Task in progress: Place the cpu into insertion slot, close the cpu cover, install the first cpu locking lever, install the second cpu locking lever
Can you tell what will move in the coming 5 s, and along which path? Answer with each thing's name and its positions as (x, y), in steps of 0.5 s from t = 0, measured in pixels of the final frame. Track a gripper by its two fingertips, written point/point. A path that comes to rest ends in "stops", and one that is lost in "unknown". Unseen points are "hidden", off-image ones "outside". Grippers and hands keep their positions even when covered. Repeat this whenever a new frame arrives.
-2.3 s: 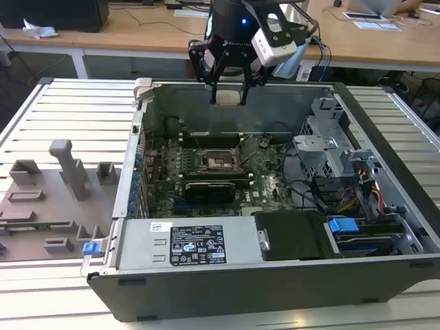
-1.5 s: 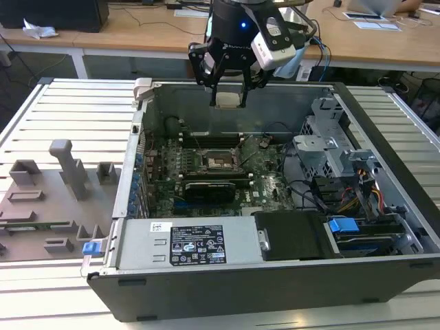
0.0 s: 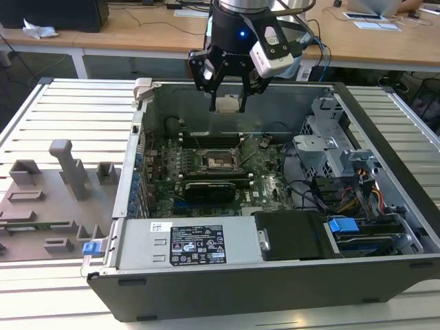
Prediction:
silver square CPU chip: (228, 105) (227, 106) (227, 107) (227, 108) (227, 109) (227, 110) (226, 111) (226, 112) stops
gripper: (239, 111)/(214, 110) (238, 112)/(214, 111) (238, 113)/(214, 112) (238, 114)/(214, 113) (238, 115)/(214, 114) (238, 116)/(214, 115) (238, 117)/(214, 116) (238, 118)/(214, 117) stops

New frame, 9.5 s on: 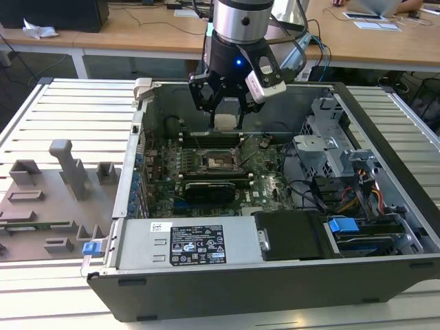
silver square CPU chip: (225, 122) (225, 124) (225, 125) (224, 126) (224, 128) (223, 131) (223, 133) (223, 135) (223, 137) stops
gripper: (236, 128)/(213, 127) (236, 129)/(213, 128) (236, 130)/(213, 129) (235, 131)/(213, 131) (234, 134)/(212, 133) (234, 136)/(212, 136) (234, 138)/(212, 137) (233, 140)/(212, 139) (233, 142)/(212, 141) stops

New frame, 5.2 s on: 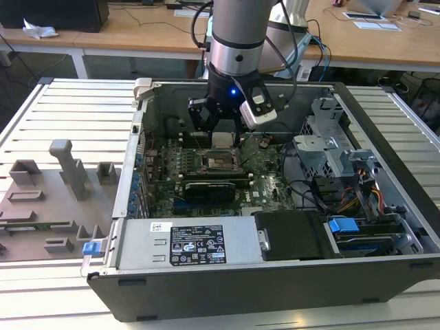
silver square CPU chip: (222, 140) (222, 141) (222, 143) (222, 143) (222, 144) (221, 145) (221, 147) stops
gripper: (233, 145)/(211, 144) (233, 146)/(211, 145) (232, 147)/(211, 146) (232, 148)/(211, 147) (232, 149)/(211, 148) (232, 150)/(211, 149) stops

